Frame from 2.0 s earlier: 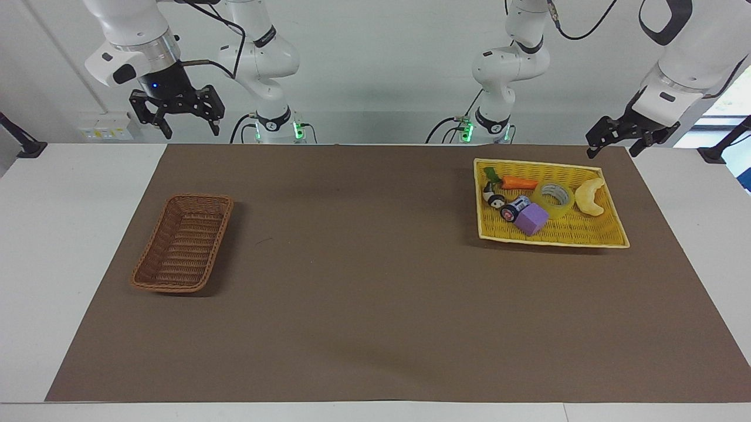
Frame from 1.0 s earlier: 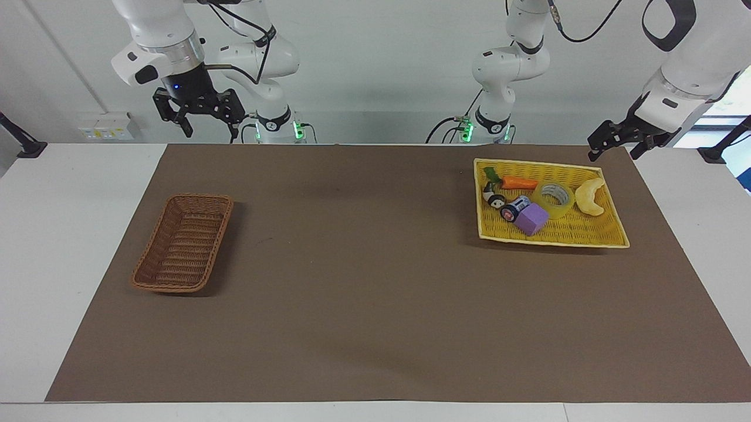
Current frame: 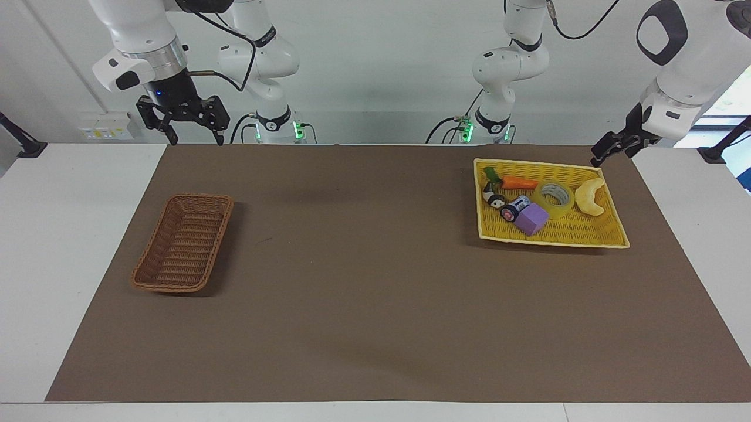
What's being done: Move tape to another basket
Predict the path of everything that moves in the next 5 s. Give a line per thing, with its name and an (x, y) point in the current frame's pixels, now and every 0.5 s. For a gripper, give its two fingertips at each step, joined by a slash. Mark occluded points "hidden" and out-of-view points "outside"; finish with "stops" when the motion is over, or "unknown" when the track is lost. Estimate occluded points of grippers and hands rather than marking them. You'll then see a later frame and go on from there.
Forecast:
yellow tape roll: (553, 198) (553, 198) (553, 198) (553, 198) (553, 197) (573, 184) (570, 182) (499, 181) (435, 162) (380, 148) (368, 147)
robot's left gripper: (595, 169)/(623, 158) (577, 177)/(601, 165) (566, 192)/(587, 180) (561, 193)/(566, 190) (562, 190)/(567, 188) (584, 177)/(590, 174) (590, 176)/(597, 174) (516, 178)/(523, 177) (446, 162)/(452, 163) (399, 151)/(405, 153) (383, 150)/(390, 152)
robot's right gripper: (177, 142)/(219, 142) (177, 142)/(220, 143) (171, 142)/(214, 143) (170, 142)/(214, 142) (171, 143)/(214, 142) (204, 147)/(243, 140) (255, 147)/(287, 137) (311, 156)/(337, 145) (351, 164)/(372, 152) (352, 162)/(373, 149) (331, 159)/(351, 145)

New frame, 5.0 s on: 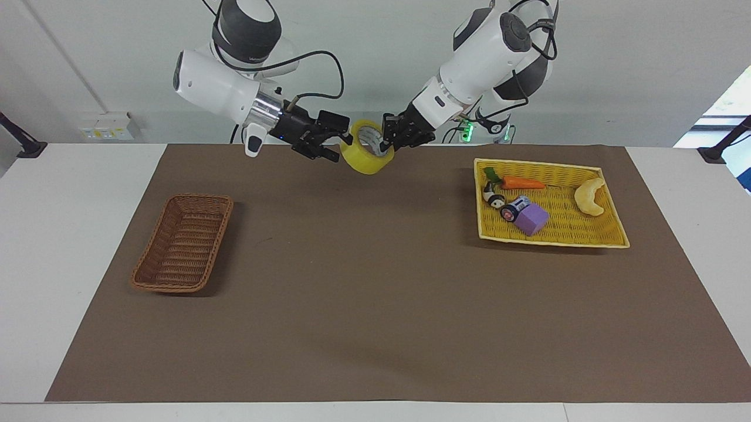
yellow tape roll: (367, 147) (364, 144) (362, 144) (350, 144) (344, 143) (298, 153) (218, 188) (200, 202) (162, 236) (156, 239) (152, 244)
robot's left gripper: (383, 150)/(390, 152) (382, 147)/(388, 149) (374, 147)/(381, 150) (365, 145)/(371, 147) (362, 142)/(382, 147) (398, 147)/(427, 150) (476, 177)/(501, 169) (544, 183)/(576, 179) (574, 159)/(614, 157) (588, 150)/(629, 149) (581, 152)/(619, 148)
robot's right gripper: (331, 159)/(350, 145) (328, 158)/(347, 144) (337, 153)/(357, 139) (334, 148)/(349, 138) (330, 150)/(334, 148) (308, 153)/(308, 153) (229, 186)/(229, 186) (183, 223)/(183, 223) (167, 232)/(167, 232) (158, 234)/(158, 234) (159, 246)/(159, 246)

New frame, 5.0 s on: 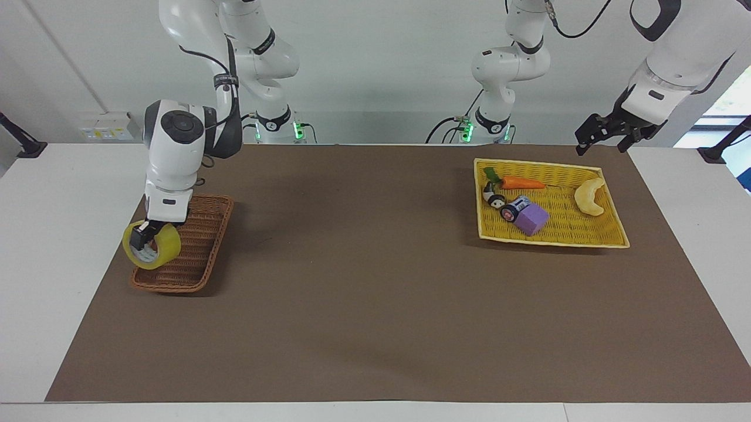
yellow tape roll: (151, 244) (161, 255) (171, 255) (182, 253) (184, 251) (189, 245) stops
robot's right gripper: (159, 247)/(159, 247) (168, 254)/(168, 254) (178, 252)/(178, 252) (180, 255)/(189, 244) (178, 254)/(201, 231) (182, 245)/(210, 224) (186, 236)/(219, 226) (203, 228)/(238, 227) (202, 187)/(240, 188) (182, 146)/(223, 147) (168, 134)/(211, 135)

